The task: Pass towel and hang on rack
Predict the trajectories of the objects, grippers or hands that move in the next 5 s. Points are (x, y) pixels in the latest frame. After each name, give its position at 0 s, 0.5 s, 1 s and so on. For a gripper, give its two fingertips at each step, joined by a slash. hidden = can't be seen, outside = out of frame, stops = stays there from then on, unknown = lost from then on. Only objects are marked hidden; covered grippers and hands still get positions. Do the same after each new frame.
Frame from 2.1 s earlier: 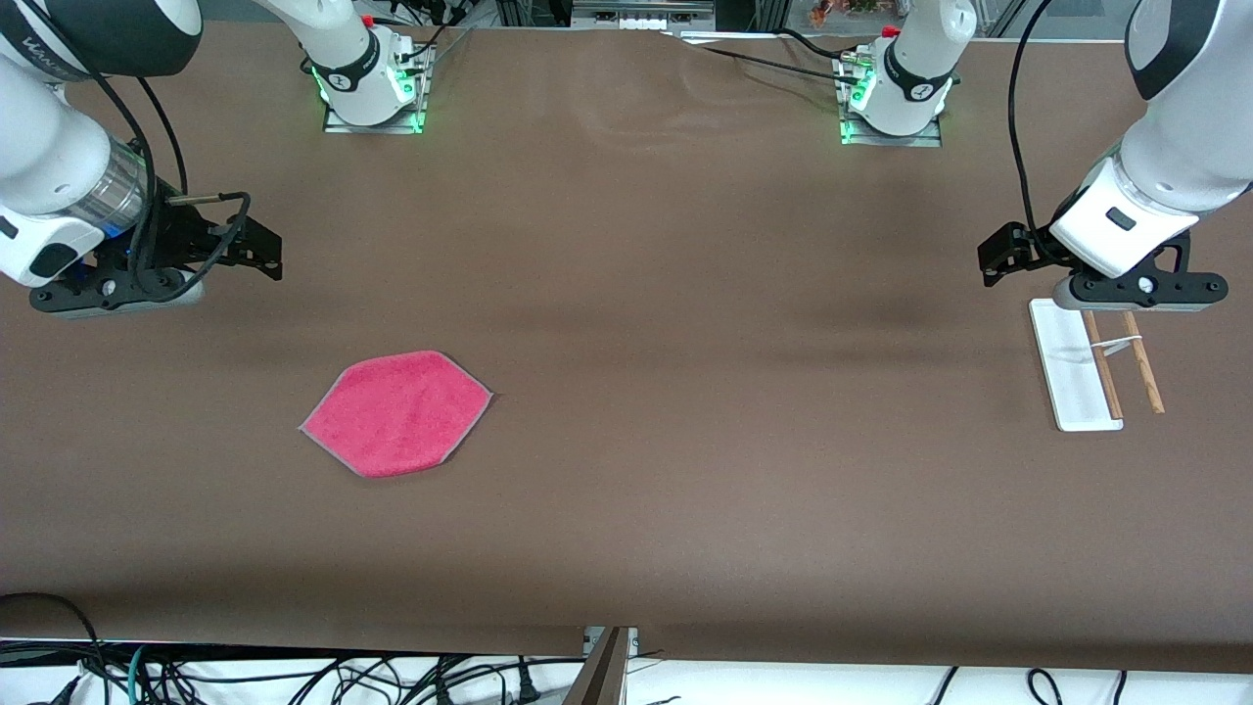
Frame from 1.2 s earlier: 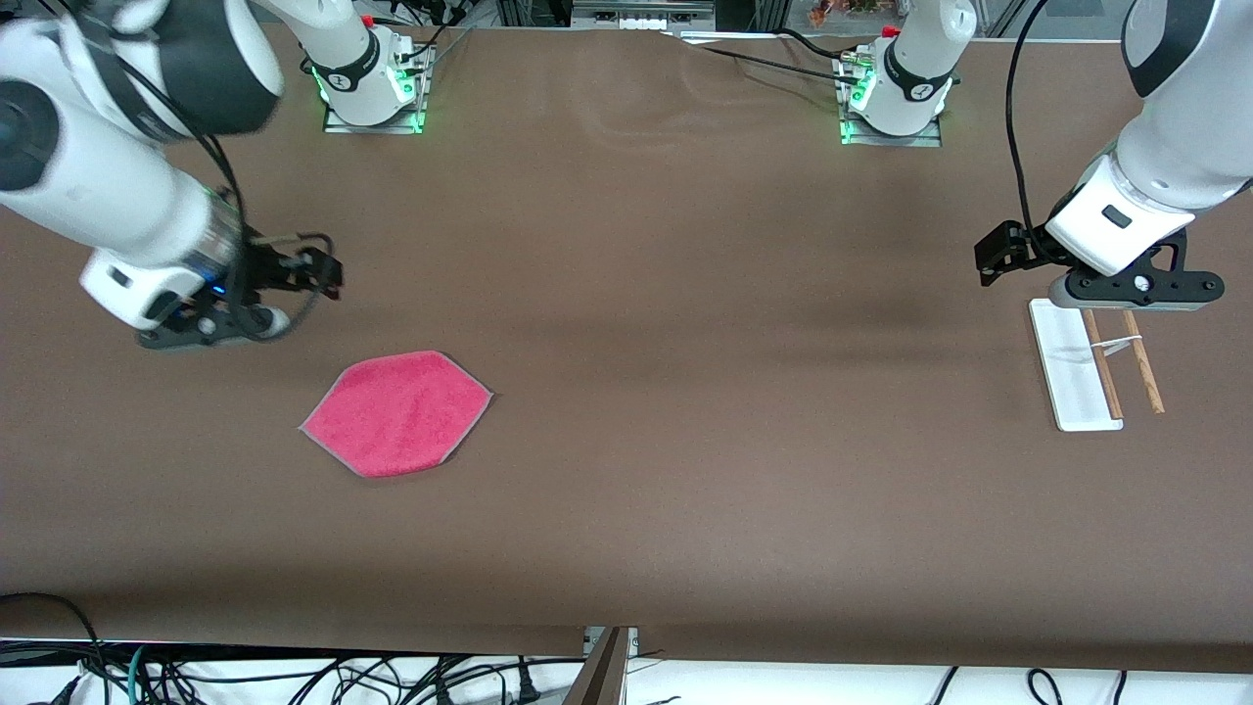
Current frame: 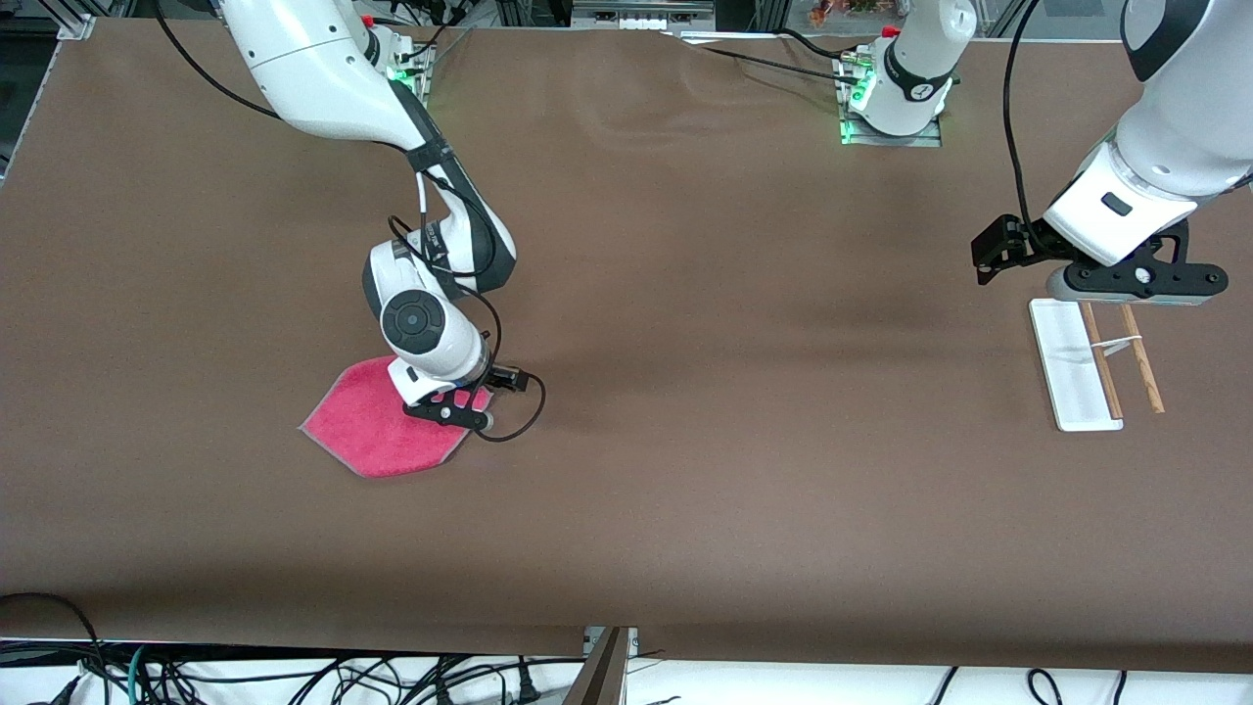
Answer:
pink and grey towel: (397, 413) (397, 413) (397, 413) (398, 413) (409, 413) (454, 398) (509, 341) (549, 297) (638, 269) (675, 261) (686, 265)
robot's left gripper: (982, 276)/(1063, 280) (982, 276)/(1063, 280) (978, 275)/(1059, 279) (978, 275)/(1059, 279) (978, 275)/(1059, 279) (978, 275)/(1059, 279) (971, 276)/(1049, 280) (959, 267)/(1035, 273) (892, 251)/(957, 274) (837, 229)/(887, 278) (818, 255)/(852, 308)
robot's right gripper: (460, 376)/(510, 386) (467, 379)/(510, 389) (472, 383)/(506, 390) (484, 388)/(492, 390) (488, 386)/(489, 386) (478, 339)/(479, 340) (474, 283)/(475, 283) (554, 217)/(555, 217) (660, 185)/(661, 185) (716, 180)/(717, 181) (715, 182)/(716, 182)

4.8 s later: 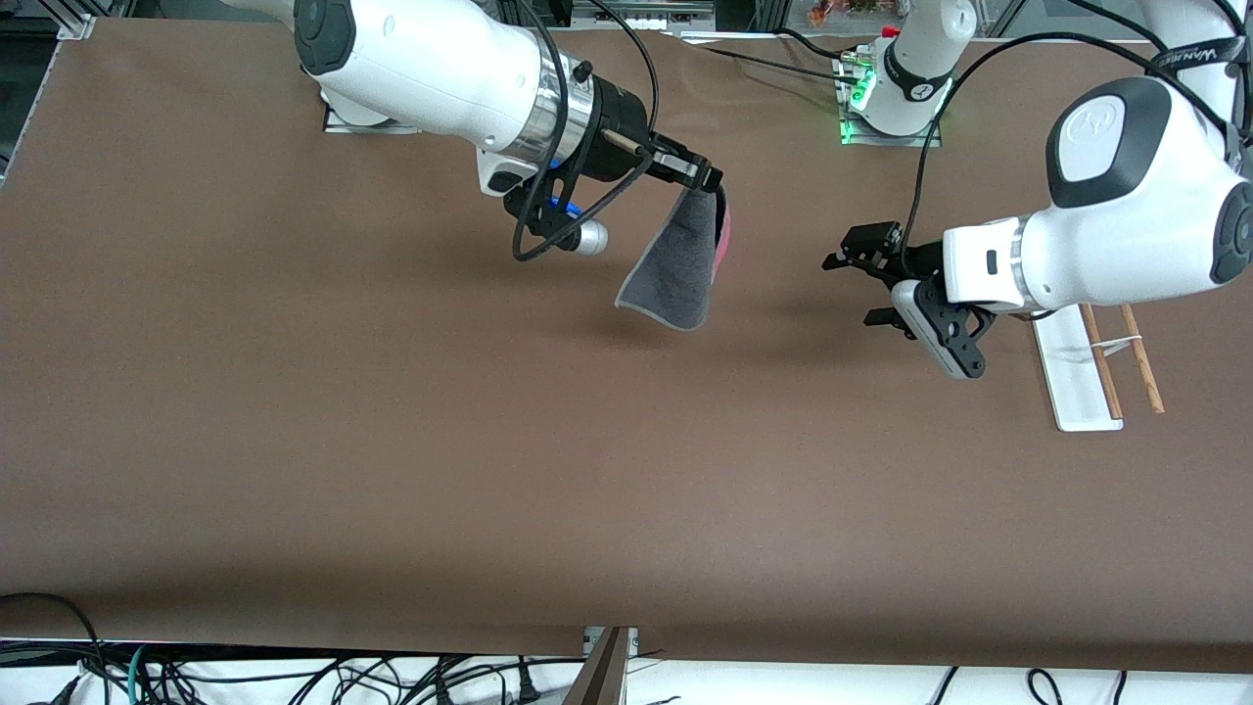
pink and grey towel: (681, 264) (695, 266) (688, 263) (689, 268) (687, 266) (688, 267) (689, 268) (689, 267) (694, 280) (700, 280) (779, 286)
robot's left gripper: (828, 262)/(866, 313) (783, 224)/(800, 287) (772, 253)/(780, 318) (746, 226)/(751, 293) (725, 199)/(729, 268) (702, 194)/(706, 261) (688, 209)/(689, 236) (691, 224)/(691, 226) (694, 227)/(694, 229) (696, 226)/(696, 228) (787, 242)/(787, 244)
robot's right gripper: (715, 182)/(716, 182) (715, 182)/(716, 182) (715, 182)/(716, 182) (715, 182)/(716, 182) (715, 183)/(716, 183) (715, 183)/(716, 183) (715, 183)/(716, 183) (715, 183)/(716, 183) (714, 182)/(717, 184) (683, 179)/(727, 200) (567, 239)/(622, 261)

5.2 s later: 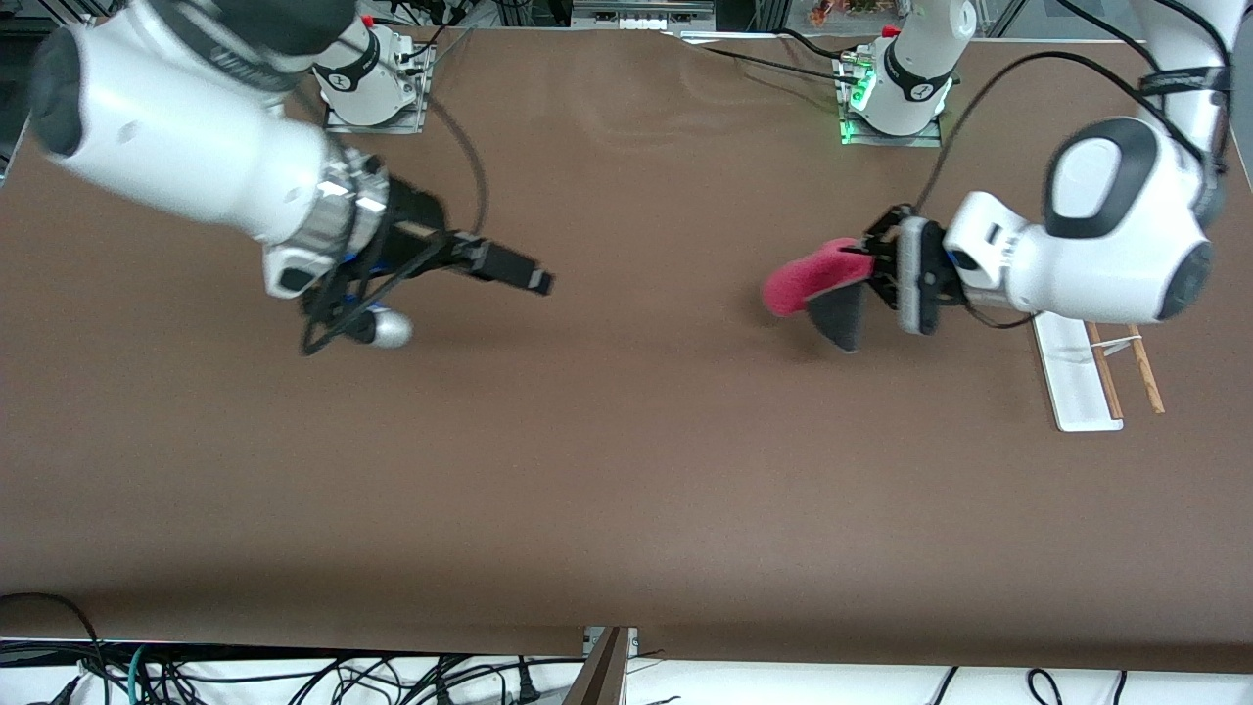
pink and grey towel: (822, 290) (1001, 336) (1063, 337) (1116, 336) (1118, 333) (1102, 337) stops
robot's left gripper: (848, 252)/(848, 254) (1033, 291)/(1033, 293) (1149, 295)/(1150, 297) (1186, 320)/(1187, 321) (1186, 329)/(1189, 335) (1195, 313)/(1219, 351) (1242, 295)/outside (1157, 275)/(1210, 328) (1038, 260)/(1105, 296) (1022, 269)/(1104, 287) (1021, 253)/(1098, 258)
robot's right gripper: (483, 273)/(539, 288) (261, 295)/(331, 294) (148, 266)/(223, 259) (141, 244)/(218, 236) (158, 239)/(236, 232) (144, 239)/(225, 232) stops

